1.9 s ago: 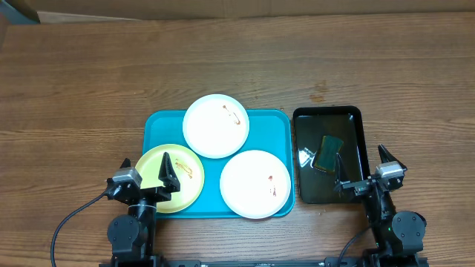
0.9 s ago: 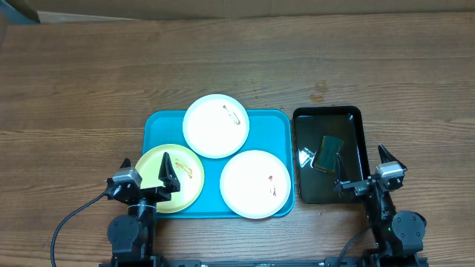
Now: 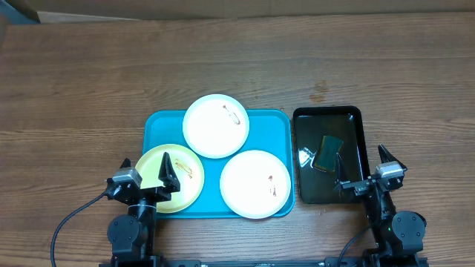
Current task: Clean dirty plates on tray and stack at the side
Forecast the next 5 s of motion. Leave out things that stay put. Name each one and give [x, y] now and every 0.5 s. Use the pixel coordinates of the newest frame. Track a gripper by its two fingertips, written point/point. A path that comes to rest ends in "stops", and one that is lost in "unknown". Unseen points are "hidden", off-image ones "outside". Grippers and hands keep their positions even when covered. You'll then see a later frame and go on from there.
robot's left gripper: [129, 160]/[165, 154] [129, 160]/[165, 154] [129, 159]/[165, 153] [119, 150]/[161, 146] [148, 127]/[183, 117] [206, 167]/[223, 166] [219, 175]/[229, 174] [229, 177]/[242, 176] [227, 183]/[241, 183] [220, 191]/[232, 190] [219, 194]/[231, 193]

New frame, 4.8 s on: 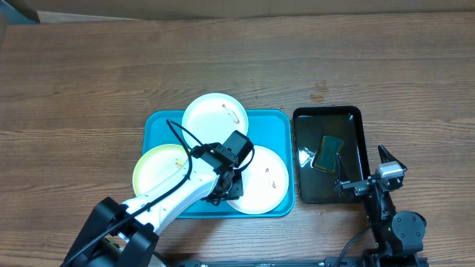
green and yellow sponge: [328, 154] [328, 154] [328, 154] [328, 154] [328, 156] [330, 157] [332, 158] [331, 158] [331, 158] [333, 161] [335, 164]
robot's left gripper: [219, 194]/[231, 193] [220, 195]/[233, 194] [219, 196]/[234, 194] [222, 196]/[232, 195] [222, 195]/[233, 194] [221, 195]/[233, 194] [220, 196]/[234, 194] [217, 193]/[233, 191] [215, 183]/[233, 180] [217, 182]/[233, 180] [220, 180]/[230, 179]
robot's right gripper: [337, 155]/[378, 147] [337, 154]/[378, 144] [345, 152]/[386, 146] [312, 166]/[344, 174] [319, 162]/[338, 168] [320, 166]/[334, 170] [315, 152]/[346, 161] [329, 152]/[332, 153] [320, 143]/[337, 148] [315, 150]/[348, 158] [330, 162]/[332, 162]

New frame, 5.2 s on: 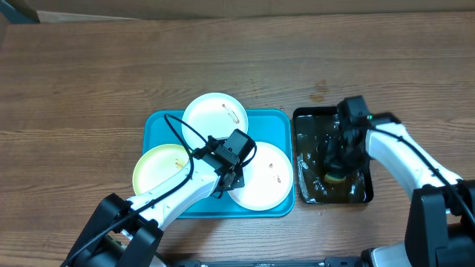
pinkish white plate: [259, 176] [259, 176] [259, 176] [259, 176] [259, 176] [259, 176] [259, 176] [255, 171] [252, 168] stops
white plate with red streak: [215, 125] [215, 125] [215, 125] [215, 125] [215, 125] [215, 125] [215, 125] [210, 121] [205, 119] stops
green and yellow sponge: [335, 165] [334, 158] [329, 159] [330, 160] [303, 159] [280, 163] [277, 168] [274, 169] [271, 168] [271, 165] [268, 162]
robot's right gripper: [335, 168]/[336, 168] [333, 161]/[334, 161] [329, 164]/[329, 164] [326, 166]/[326, 166] [309, 156]/[310, 156] [275, 171]/[275, 171] [282, 166]/[282, 166] [274, 170]/[274, 170] [273, 166]/[273, 166] [270, 164]/[270, 164] [268, 162]/[268, 163]

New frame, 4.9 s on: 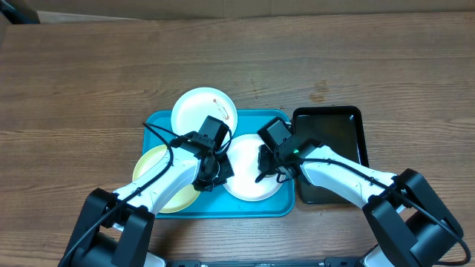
green and yellow sponge: [269, 162] [263, 161] [258, 161] [262, 158] [266, 156] [263, 156] [250, 160] [245, 168] [257, 158] [269, 149] [272, 144]
robot's right gripper: [269, 162]/[269, 162] [256, 166]/[256, 166] [261, 158]/[261, 158] [265, 163]/[276, 160] [275, 158]/[275, 158] [268, 161]/[268, 161] [249, 163]/[249, 163] [245, 170]/[245, 170] [264, 162]/[264, 162] [281, 155]/[281, 155] [268, 145]/[268, 145]

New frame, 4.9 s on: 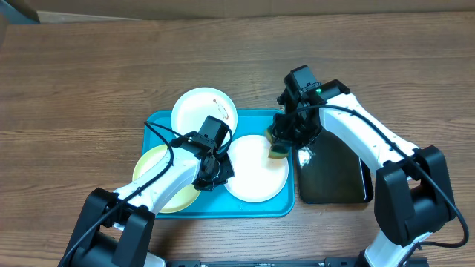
pinkish white plate: [255, 168] [255, 168] [255, 168] [255, 168] [255, 168] [254, 169] [252, 169] [250, 169] [247, 162] [241, 154] [243, 138]
green and yellow sponge: [278, 142] [256, 150] [251, 164] [246, 167] [244, 168] [258, 162] [294, 156] [326, 152] [325, 157] stops
robot's left gripper: [223, 180]/[223, 179] [222, 180]/[223, 179] [222, 180]/[223, 179] [222, 180]/[223, 179] [222, 179]/[223, 179] [222, 180]/[222, 180] [220, 181]/[220, 181] [217, 178]/[218, 178] [215, 171]/[215, 171] [208, 153]/[208, 153] [215, 141]/[215, 141]
robot's right gripper: [275, 145]/[275, 145] [251, 153]/[251, 153] [250, 168]/[250, 168] [245, 169]/[245, 169] [242, 170]/[243, 170] [249, 160]/[249, 160] [275, 145]/[275, 145] [322, 154]/[329, 155] [319, 158]/[344, 163] [321, 165]/[352, 171] [320, 166]/[355, 174]

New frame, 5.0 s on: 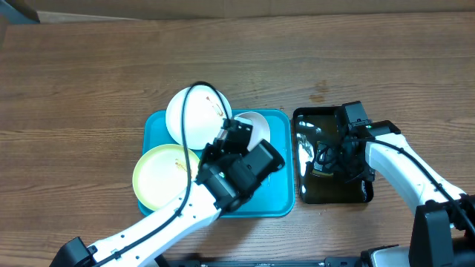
pinkish white plate: [244, 136] [248, 122] [251, 119] [253, 137] [255, 155] [257, 173] [263, 170] [261, 165] stops
green and yellow sponge: [324, 159] [324, 159] [327, 159] [330, 160] [332, 162] [335, 163] [334, 162] [335, 155] [331, 152] [333, 156] [331, 146]
robot's left gripper: [216, 140]/[216, 140] [223, 127]/[223, 127] [228, 121]/[228, 121] [237, 129]/[237, 129] [233, 145]/[233, 145] [226, 160]/[227, 160] [232, 154]/[232, 154] [230, 151]/[230, 151] [231, 149]/[231, 149] [232, 149]/[232, 149] [236, 152]/[236, 152]
robot's right gripper: [320, 166]/[355, 174] [319, 169]/[352, 179] [331, 171]/[338, 174] [320, 151]/[345, 159] [325, 154]/[349, 161] [322, 157]/[354, 166] [321, 171]/[345, 176] [326, 154]/[347, 160] [319, 144]/[347, 151] [332, 155]/[332, 155] [336, 143]/[336, 143]

